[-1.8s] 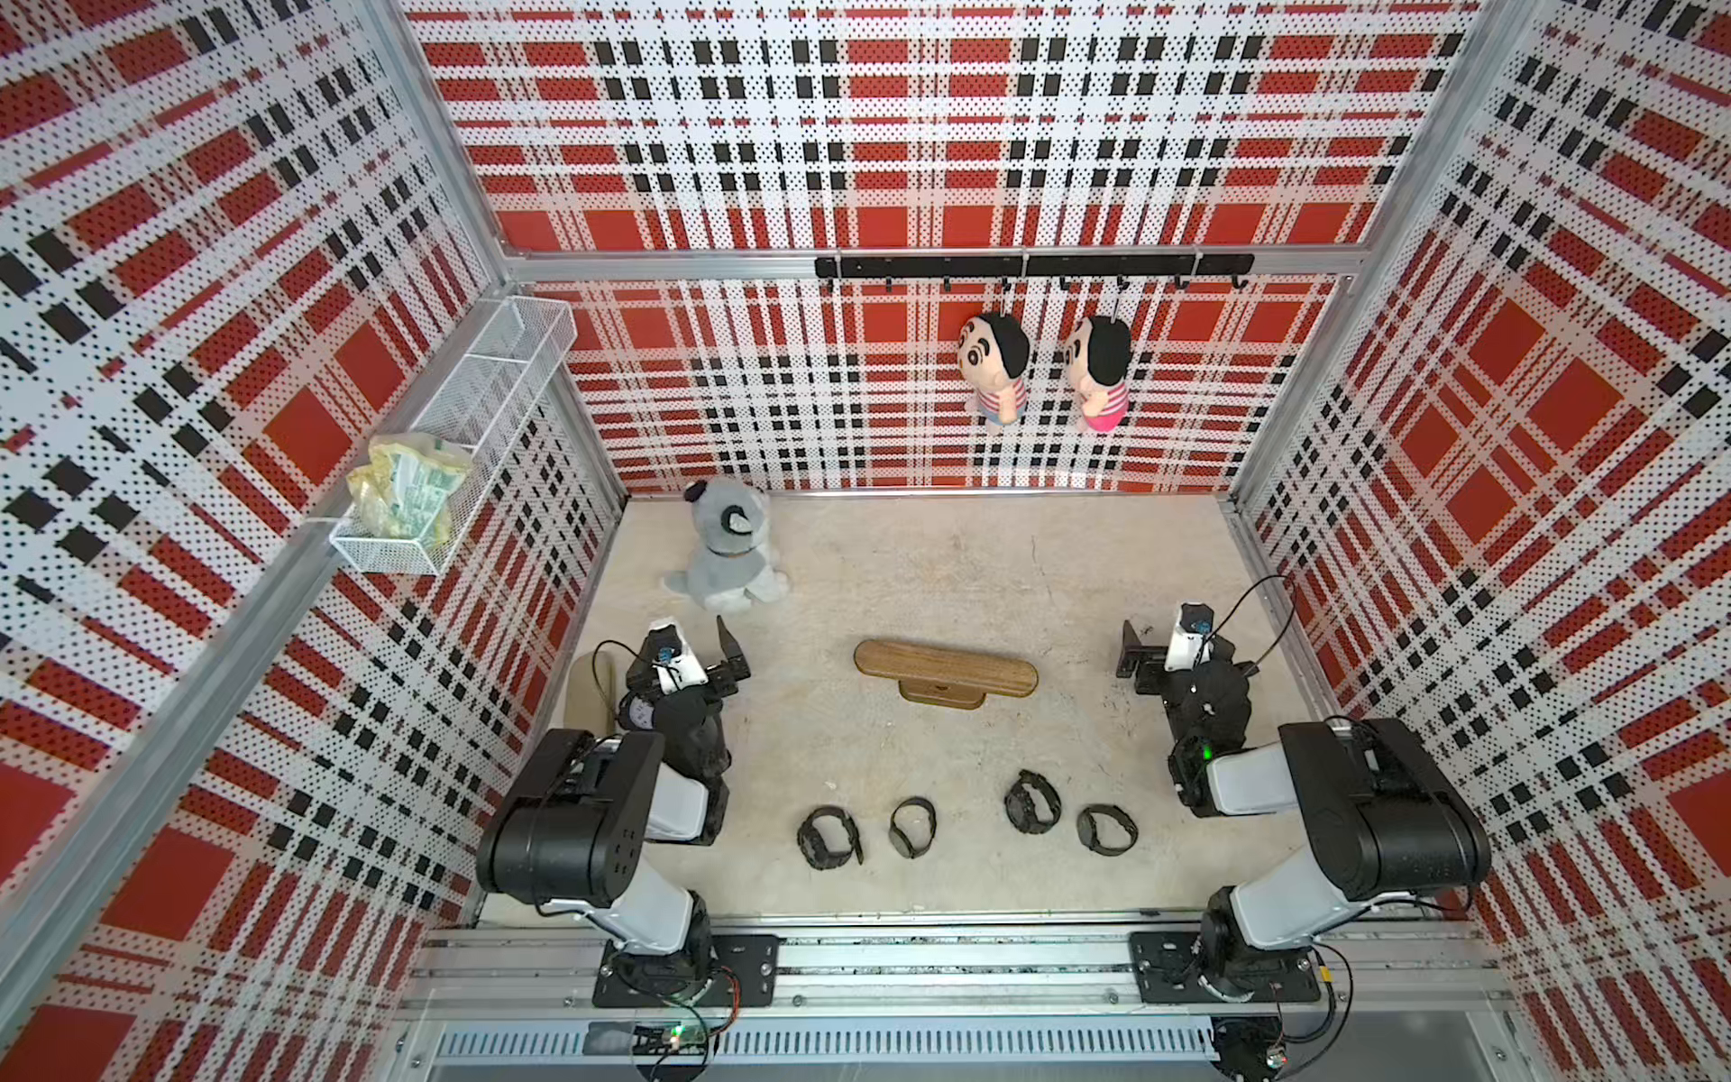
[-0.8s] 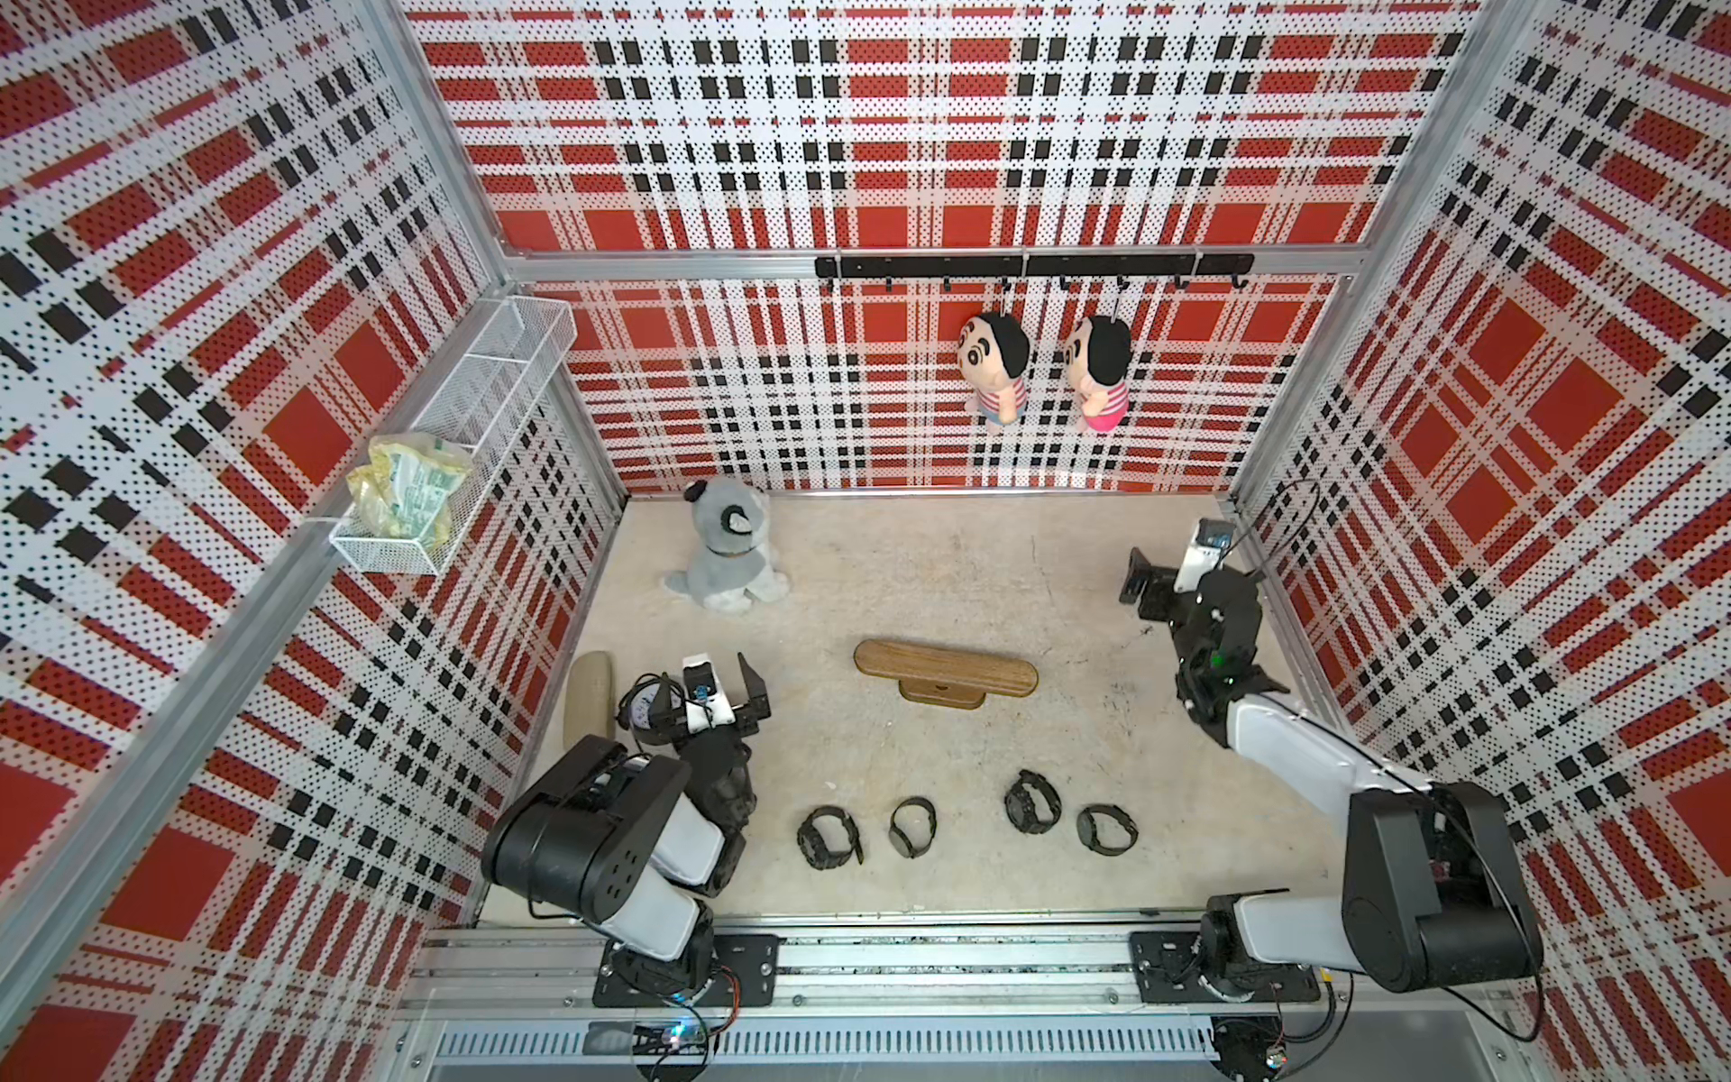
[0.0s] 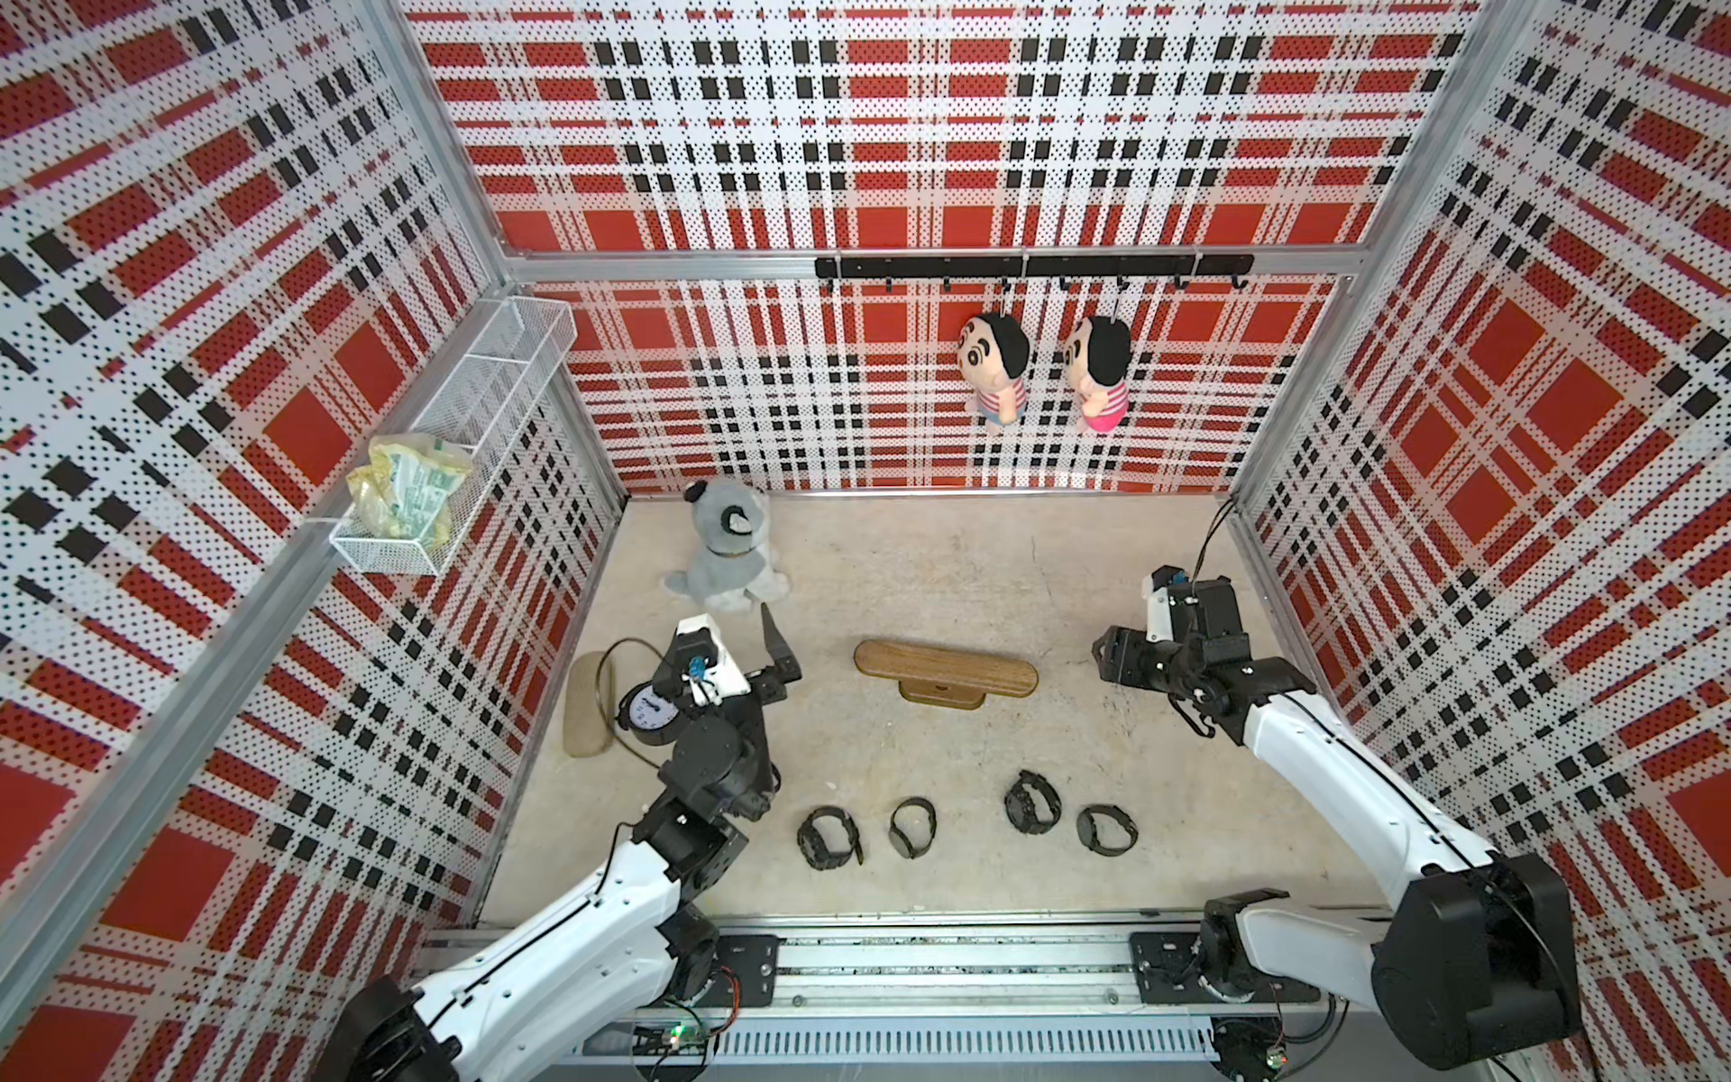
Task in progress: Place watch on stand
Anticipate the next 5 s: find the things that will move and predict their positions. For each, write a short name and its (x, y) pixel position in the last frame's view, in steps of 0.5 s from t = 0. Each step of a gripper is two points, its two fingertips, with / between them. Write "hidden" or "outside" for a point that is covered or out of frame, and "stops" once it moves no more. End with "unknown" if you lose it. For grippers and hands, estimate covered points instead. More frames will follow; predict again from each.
slim black watch with grey face: (1106, 830) (1106, 830) (1106, 830) (1106, 830) (1107, 830) (1108, 829) (1109, 828) (1111, 828) (1114, 828) (1050, 753) (993, 687)
robot's left gripper: (684, 628)/(766, 607) (783, 622)/(858, 625) (829, 642)/(900, 649) (838, 649)/(908, 658) (842, 654)/(911, 664) (843, 655)/(912, 665) (845, 660)/(914, 671) (846, 663)/(915, 673) (848, 666)/(916, 677) (861, 665)/(922, 669) (885, 689)/(919, 694)
robot's right gripper: (1094, 648)/(1137, 656) (1081, 733)/(1115, 737) (1093, 791)/(1117, 795) (1096, 821)/(1116, 824) (1087, 823)/(1110, 826) (1087, 826)/(1107, 829) (1084, 824)/(1103, 826) (1086, 823)/(1100, 824) (1091, 820)/(1099, 821) (1031, 728)/(1037, 729) (992, 681)/(994, 679)

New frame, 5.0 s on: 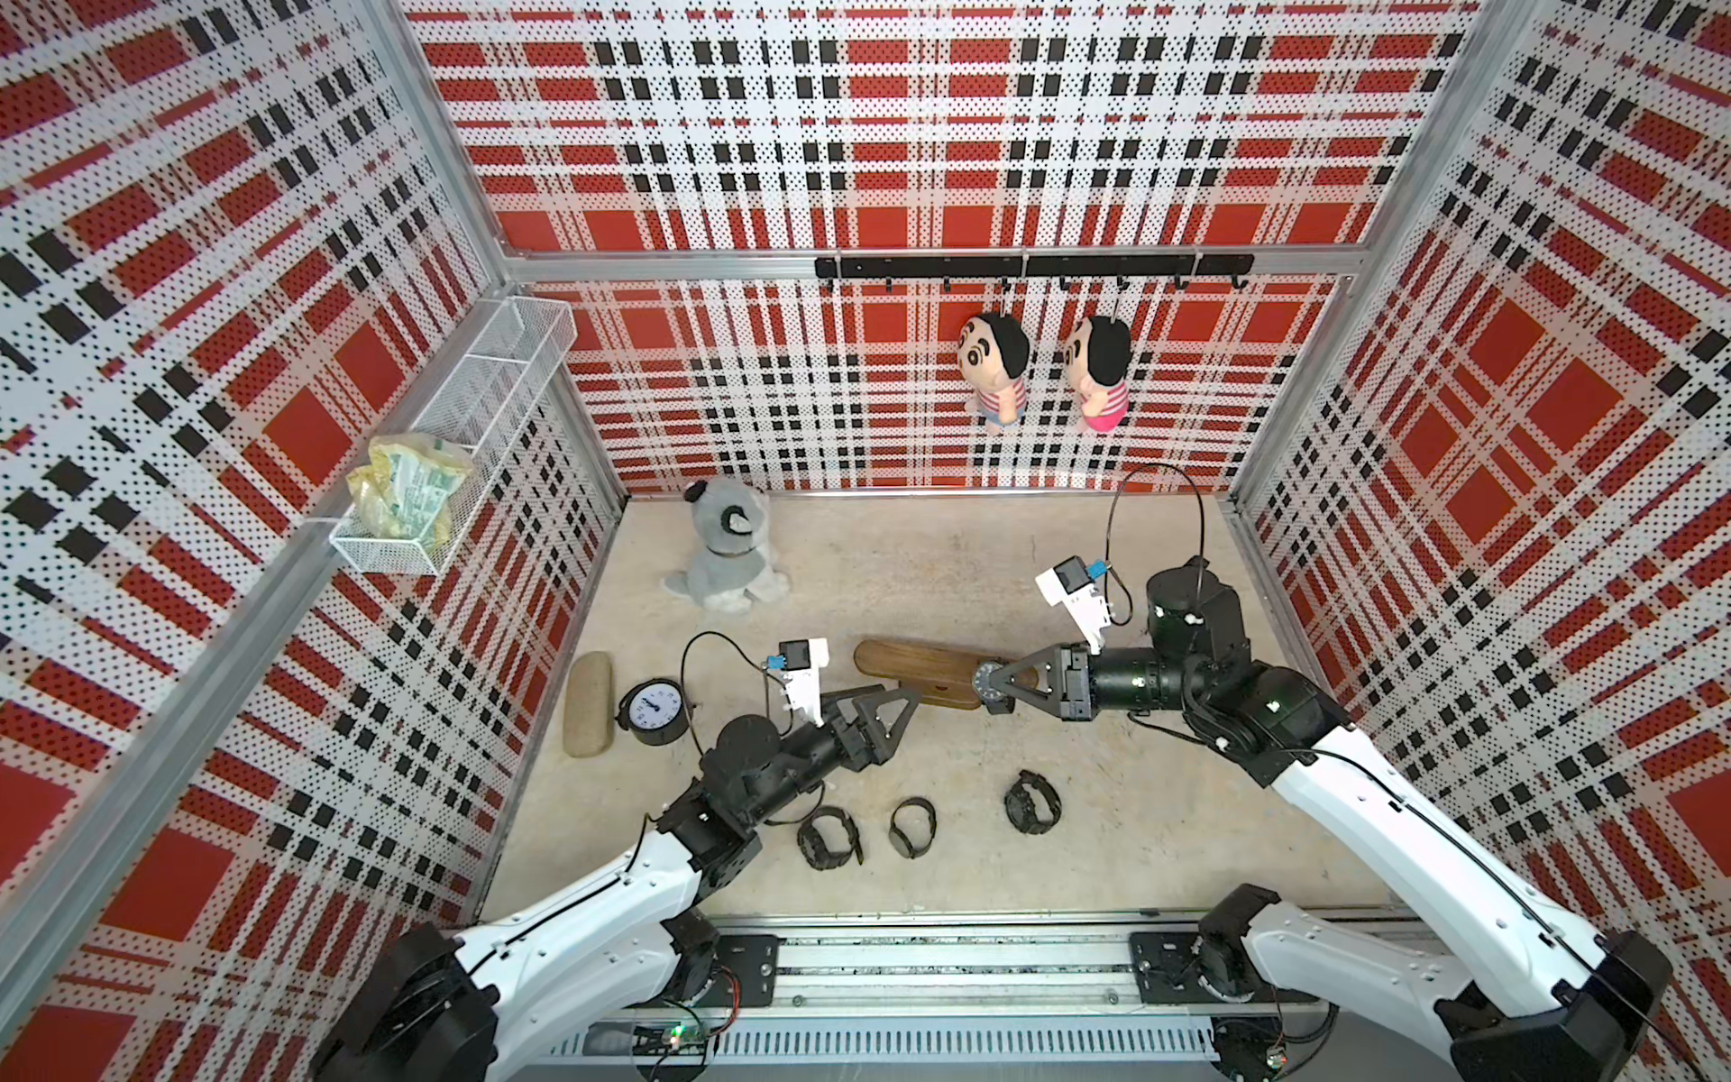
slim black watch with grey face: (993, 687) (987, 690) (979, 695) (976, 706) (984, 717) (964, 702) (943, 686) stops
robot's left gripper: (885, 689)/(919, 694) (940, 701)/(958, 715) (962, 698)/(976, 712) (973, 691)/(982, 704) (995, 701)/(997, 705) (959, 680)/(960, 680) (934, 670)/(936, 670) stops
robot's right gripper: (992, 681)/(994, 679) (987, 683)/(989, 682) (983, 692)/(984, 690) (978, 702)/(979, 701) (978, 706)/(980, 702) (988, 683)/(1027, 656) (956, 729)/(1010, 685) (941, 737)/(994, 693) (938, 730)/(985, 691) stops

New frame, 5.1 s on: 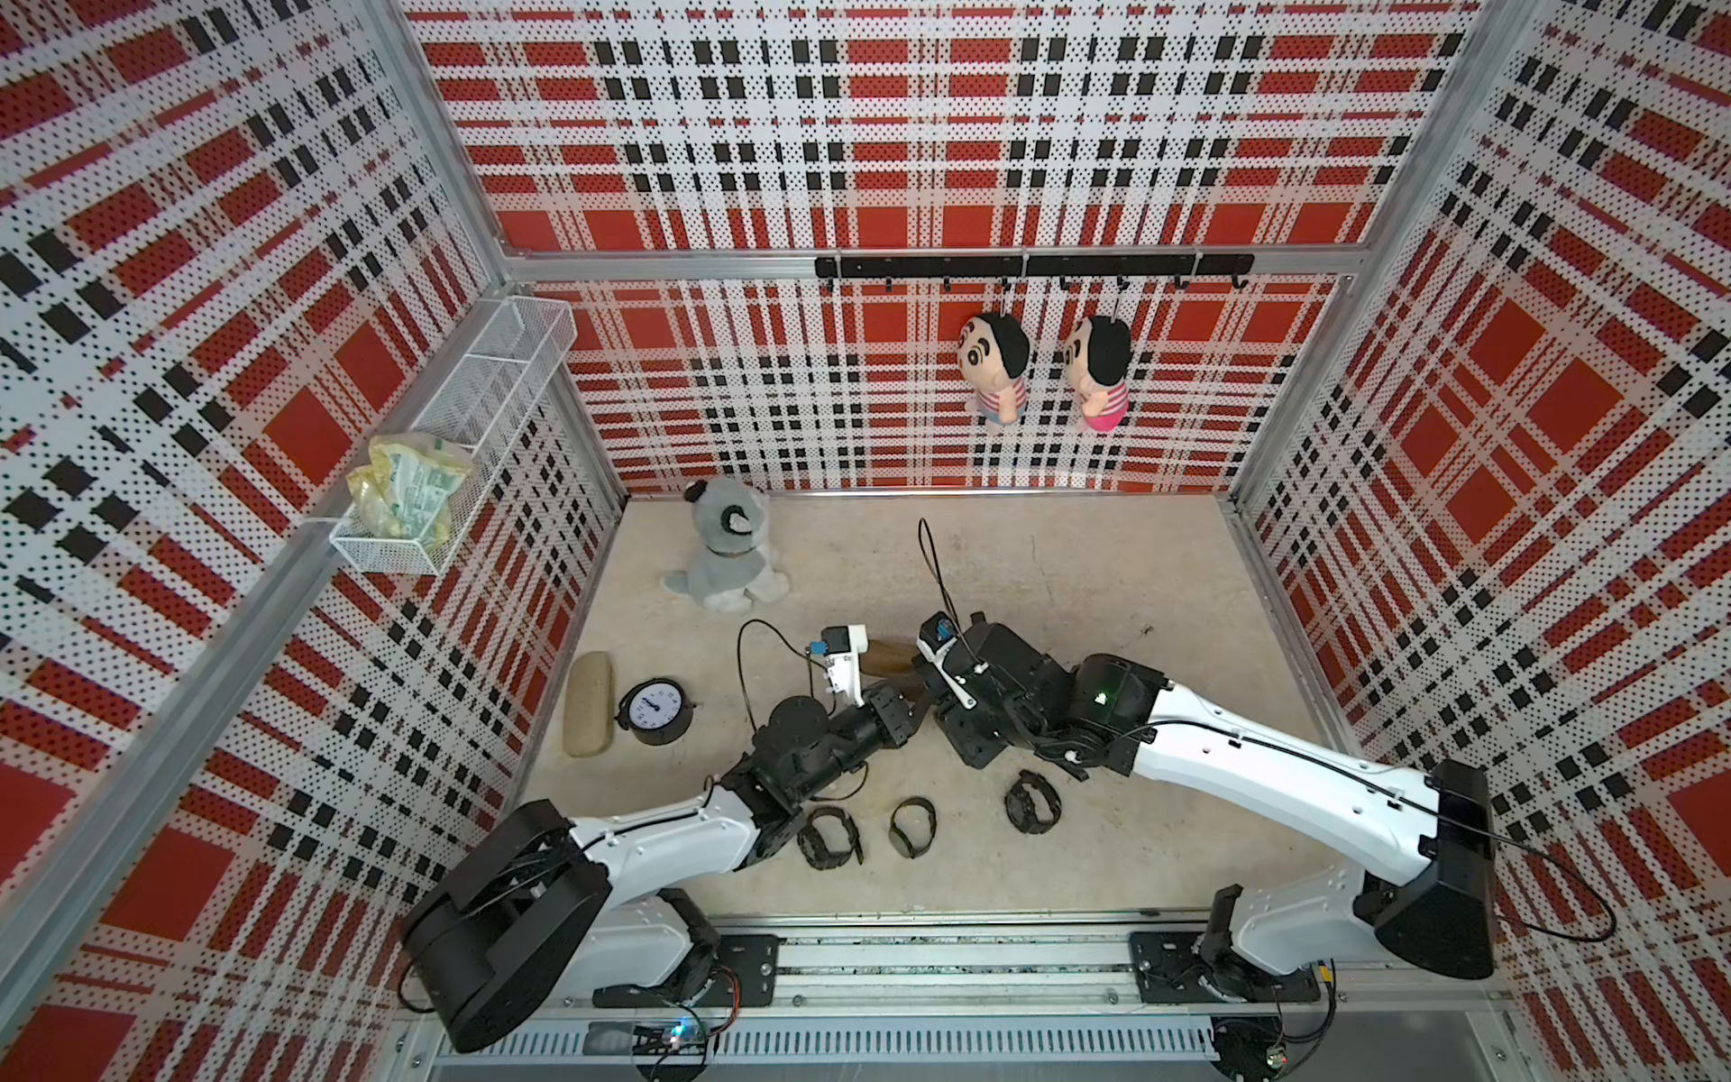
slim black watch with grey face: (936, 684) (936, 684) (952, 682) (1010, 673) (1055, 672) (1045, 673) (1038, 669) (1031, 668) (1023, 666) (1006, 663) (990, 663)
robot's left gripper: (938, 678)/(940, 678) (940, 679)/(942, 679) (938, 682)/(946, 681) (918, 701)/(944, 700) (848, 668)/(876, 663) (822, 652)/(844, 647) (830, 652)/(850, 646) (838, 649)/(857, 644) (850, 649)/(866, 645) stops
robot's right gripper: (939, 721)/(972, 693) (942, 718)/(970, 695) (945, 712)/(973, 691) (1008, 667)/(1040, 656) (1049, 676)/(1081, 671) (1045, 674)/(1076, 671) (1032, 671)/(1063, 669) (1024, 673)/(1053, 671) (1015, 672)/(1045, 670) (999, 665)/(1028, 662) (980, 669)/(1009, 666)

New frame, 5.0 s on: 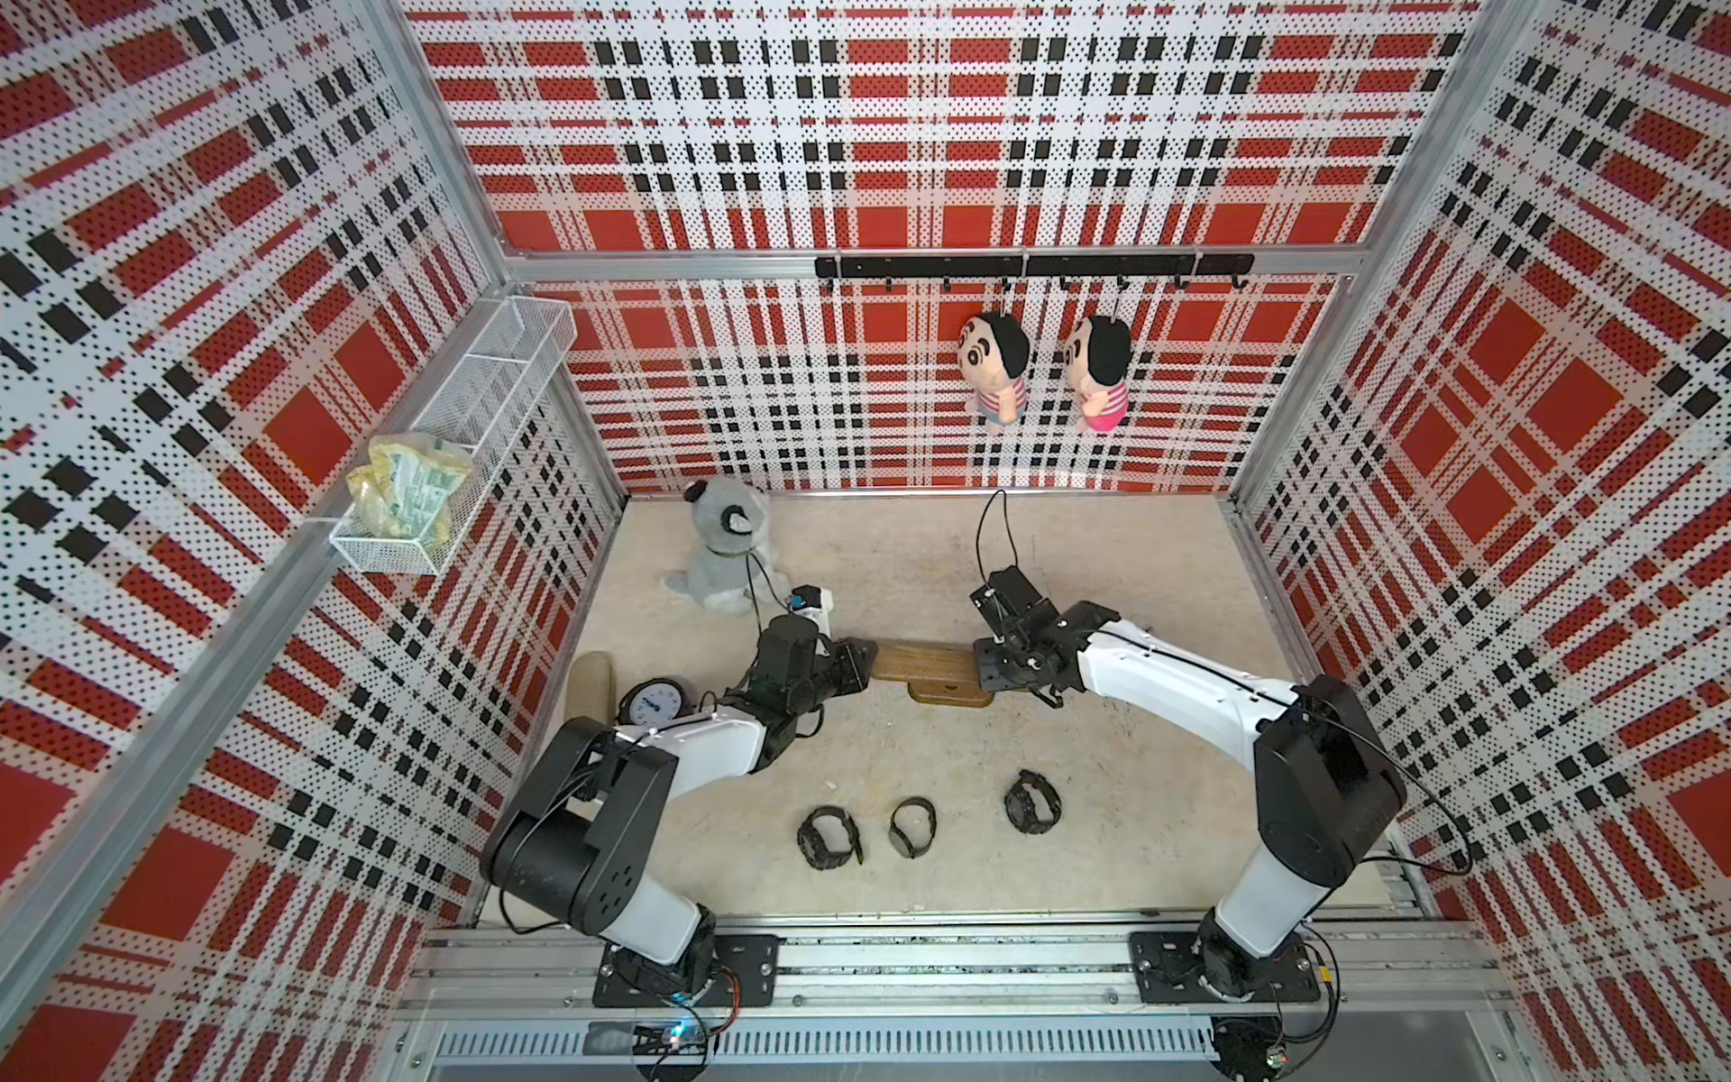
chunky black watch: (1030, 801) (1030, 801) (1030, 801) (1030, 801) (1030, 801) (1030, 801) (1032, 801) (1038, 793) (1030, 718) (1004, 694) (980, 696)
robot's left gripper: (864, 651)/(878, 648) (868, 653)/(882, 651) (867, 656)/(887, 652) (858, 645)/(890, 640) (860, 668)/(909, 668) (849, 696)/(899, 694) (850, 702)/(899, 699) (859, 707)/(907, 707) (886, 705)/(929, 709) (954, 711)/(984, 724) (943, 702)/(961, 717)
robot's right gripper: (980, 669)/(1009, 666) (963, 670)/(992, 667) (947, 675)/(990, 669) (963, 671)/(1016, 662) (1016, 785)/(1059, 776) (1012, 802)/(1045, 797) (1016, 806)/(1041, 802) (1022, 799)/(1033, 797) (1020, 733)/(1030, 730) (1000, 689)/(1006, 685) (987, 698)/(989, 692)

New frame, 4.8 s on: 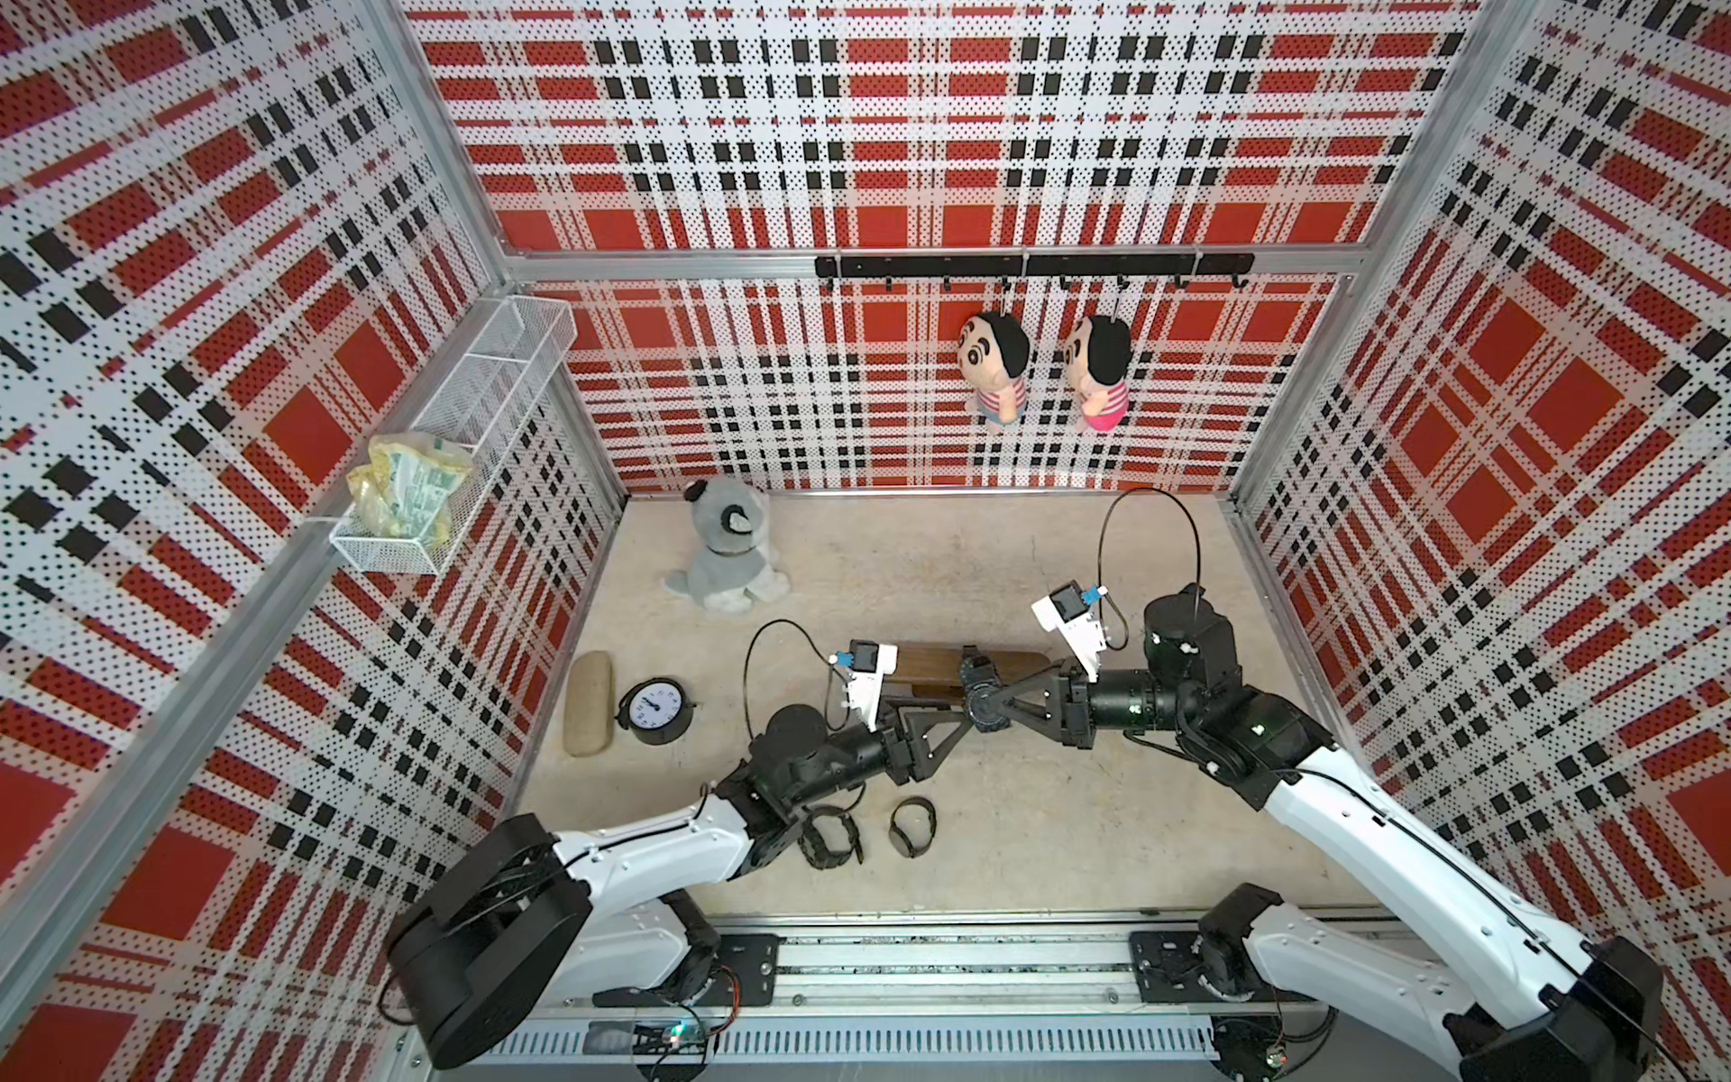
chunky black watch: (984, 695) (974, 697) (963, 702) (948, 727) (934, 717) (922, 708) (917, 703) (917, 703) (918, 703) (964, 690) (1022, 676)
robot's left gripper: (947, 705)/(970, 719) (952, 702)/(963, 720) (956, 705)/(963, 721) (965, 705)/(968, 712) (948, 707)/(949, 709) (923, 703)/(926, 703) (926, 703)/(929, 703) (924, 707)/(927, 706) (926, 706)/(929, 706) (928, 705)/(933, 704) (906, 696)/(937, 695)
robot's right gripper: (991, 701)/(995, 696) (986, 700)/(987, 693) (972, 715)/(972, 708) (956, 730)/(957, 723) (955, 723)/(972, 693) (950, 699)/(997, 664) (917, 726)/(965, 687) (908, 732)/(951, 696) (917, 726)/(952, 698) (921, 720)/(953, 695) (1020, 680)/(1059, 669)

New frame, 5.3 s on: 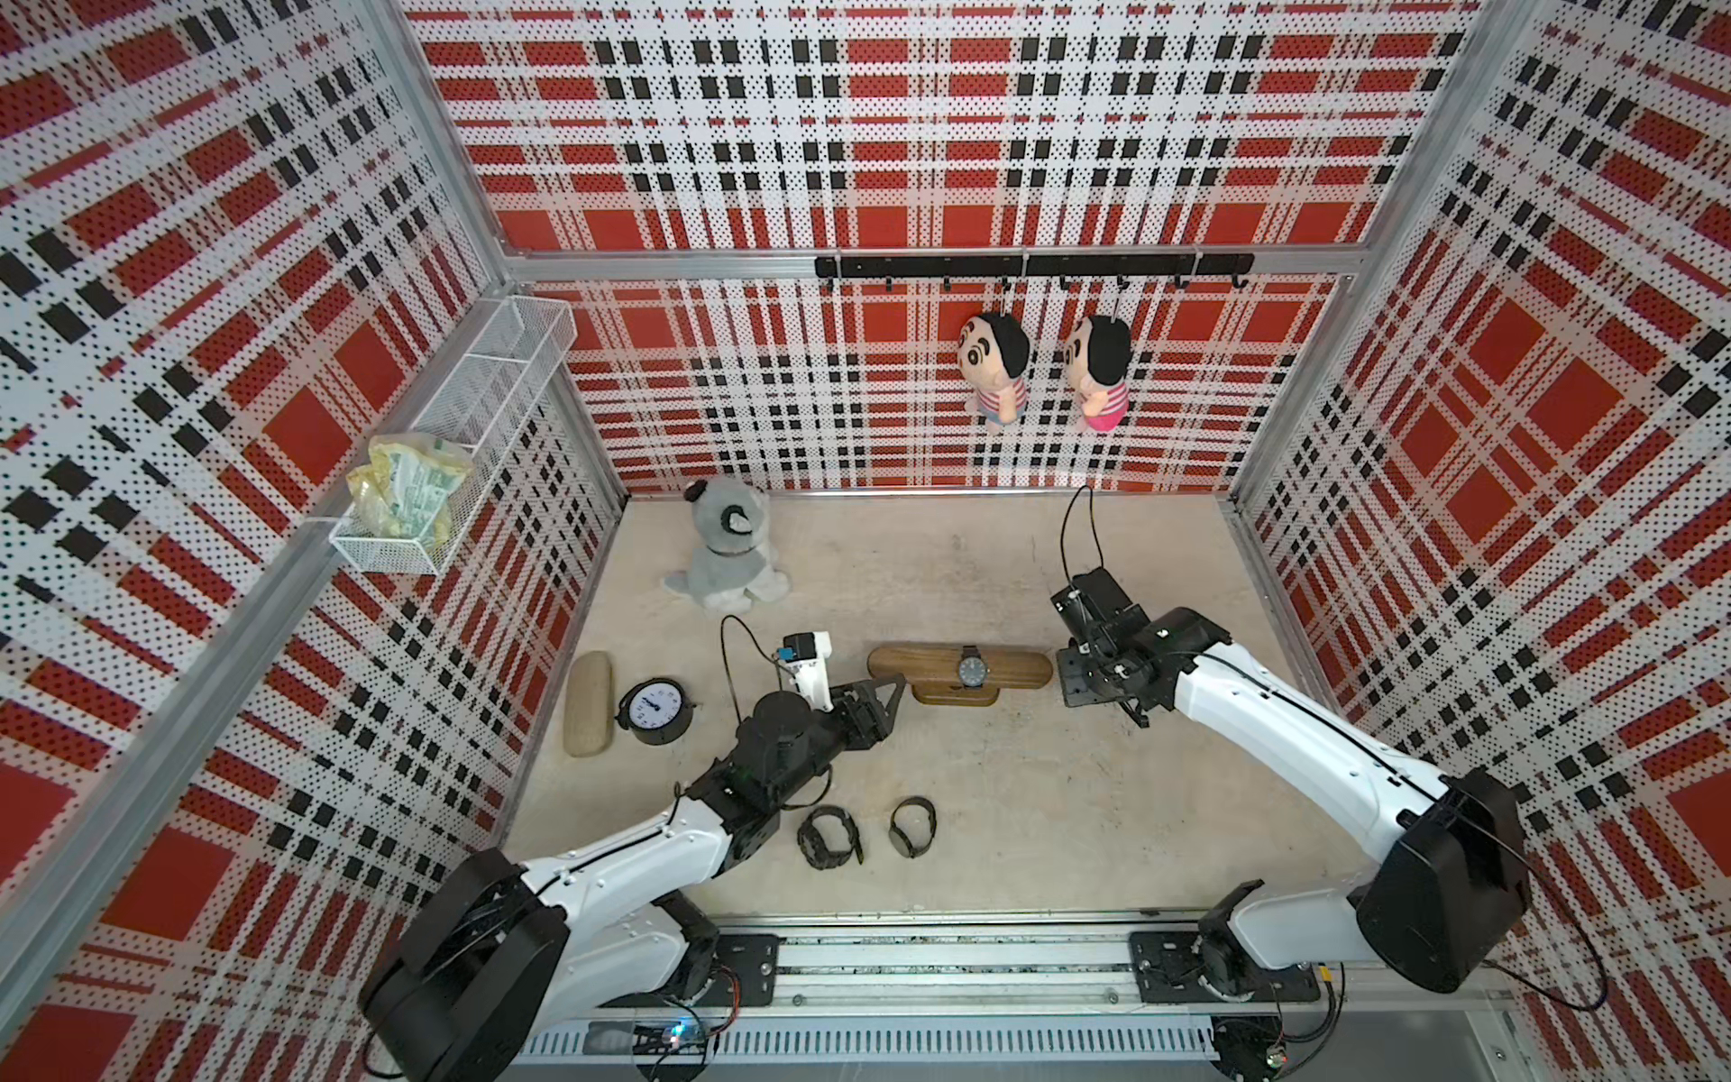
chunky black watch: (1077, 674) (1055, 665) (1041, 663) (1028, 663) stops
robot's left gripper: (869, 683)/(901, 678) (835, 674)/(859, 666) (849, 670)/(869, 663) (862, 668)/(879, 662) (869, 663)/(886, 657) (868, 657)/(890, 650) (837, 632)/(880, 621) (802, 679)/(857, 666) (815, 727)/(869, 712) (806, 745)/(858, 725) (802, 750)/(854, 730)
robot's right gripper: (1069, 678)/(1109, 673) (1044, 666)/(1081, 660) (1029, 666)/(1064, 659) (1014, 670)/(1048, 662) (1005, 674)/(1039, 665) (992, 679)/(1053, 663) (1015, 666)/(1074, 655) (1007, 724)/(1051, 715) (950, 809)/(983, 796) (932, 813)/(955, 801) (922, 810)/(940, 799)

